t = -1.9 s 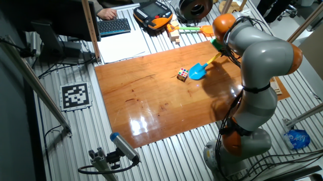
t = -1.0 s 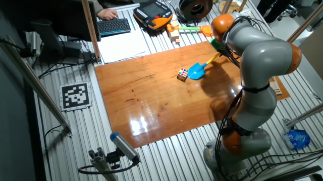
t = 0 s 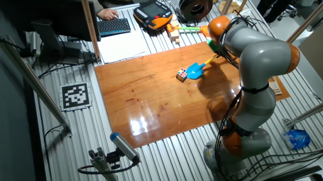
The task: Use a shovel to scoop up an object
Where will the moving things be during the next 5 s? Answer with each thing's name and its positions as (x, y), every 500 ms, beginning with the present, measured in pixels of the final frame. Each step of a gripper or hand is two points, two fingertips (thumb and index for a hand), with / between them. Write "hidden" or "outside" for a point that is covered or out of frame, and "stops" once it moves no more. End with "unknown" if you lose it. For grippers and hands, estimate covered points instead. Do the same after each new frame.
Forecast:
orange shovel with green shaft: (192, 29) (192, 29) (192, 29) (192, 29) (192, 29) (191, 27) (190, 24) (178, 36) (163, 51) (155, 61) (157, 61)
human hand: (116, 13)/(119, 18) (116, 13)/(119, 18) (116, 13)/(119, 18) (116, 13)/(119, 18) (123, 3)/(121, 8) (150, 11)/(151, 15) (178, 19)/(181, 23) (167, 29)/(170, 32) (153, 41)/(157, 43) (146, 50)/(149, 52) (147, 50)/(150, 52)

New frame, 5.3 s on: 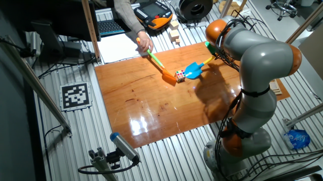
Rubik's cube: (180, 76) (180, 76) (182, 75) (183, 74) (183, 76) (182, 77) (179, 81) (183, 88) stops
orange shovel with green shaft: (157, 61) (157, 61) (158, 60) (158, 59) (156, 58) (155, 56) (150, 53) (151, 64) (153, 69) (155, 72) (157, 74)
human hand: (147, 50)/(151, 52) (147, 50)/(151, 52) (147, 50)/(151, 52) (148, 49)/(151, 52) (145, 48)/(149, 51) (143, 47)/(147, 50) (139, 45)/(143, 47) (141, 54)/(145, 57) (144, 59)/(148, 62) (147, 63)/(150, 66) (148, 65)/(151, 68)
gripper: (216, 54)/(218, 56) (215, 53)/(217, 56) (214, 54)/(216, 56) (213, 54)/(215, 56) (212, 55)/(213, 57) (210, 57)/(211, 59) (208, 58)/(210, 59) (207, 58)/(209, 59) (206, 58)/(208, 60) (207, 58)/(209, 59) (208, 57)/(211, 58)

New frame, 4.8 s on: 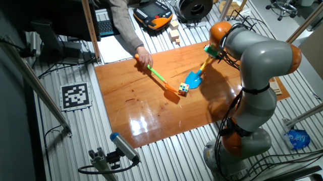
Rubik's cube: (184, 89) (184, 89) (184, 88) (184, 86) (186, 84) (185, 84) (185, 84) (186, 83) (186, 84) (188, 84) (189, 82)
blue shovel with yellow shaft: (203, 67) (203, 68) (203, 68) (203, 68) (203, 68) (202, 68) (200, 68) (199, 68) (199, 68) (198, 68) (196, 66)
orange shovel with green shaft: (157, 74) (158, 75) (159, 75) (160, 75) (160, 74) (159, 73) (163, 70) (165, 68) (160, 64) (143, 51) (130, 31)
human hand: (148, 65)/(151, 68) (148, 65)/(151, 68) (149, 66)/(152, 69) (149, 66)/(152, 69) (150, 65)/(153, 68) (149, 64)/(152, 67) (151, 61)/(154, 64) (152, 59)/(156, 62) (149, 57)/(152, 60) (131, 44)/(135, 47) (119, 22)/(121, 25)
gripper: (208, 57)/(210, 58) (208, 56)/(211, 58) (209, 56)/(211, 58) (208, 57)/(210, 58) (208, 57)/(210, 58) (207, 57)/(210, 59) (206, 58)/(208, 59) (204, 59)/(206, 60) (203, 60)/(205, 61) (200, 60)/(203, 61) (196, 58)/(198, 59)

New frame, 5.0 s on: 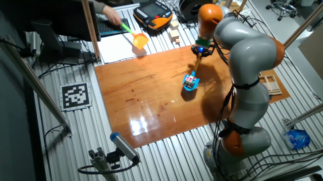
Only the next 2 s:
Rubik's cube: (189, 82) (189, 82) (190, 82) (187, 87) (183, 96)
blue shovel with yellow shaft: (196, 66) (192, 67) (189, 67) (187, 70) (185, 74)
orange shovel with green shaft: (130, 31) (134, 29) (138, 27) stops
human hand: (119, 22)/(121, 25) (123, 18)/(125, 21) (127, 15)/(130, 17) (124, 13)/(126, 15) (115, 12)/(115, 16)
gripper: (196, 58)/(198, 59) (190, 57)/(192, 57) (185, 56)/(188, 56) (183, 58)/(186, 58) (181, 62)/(185, 61)

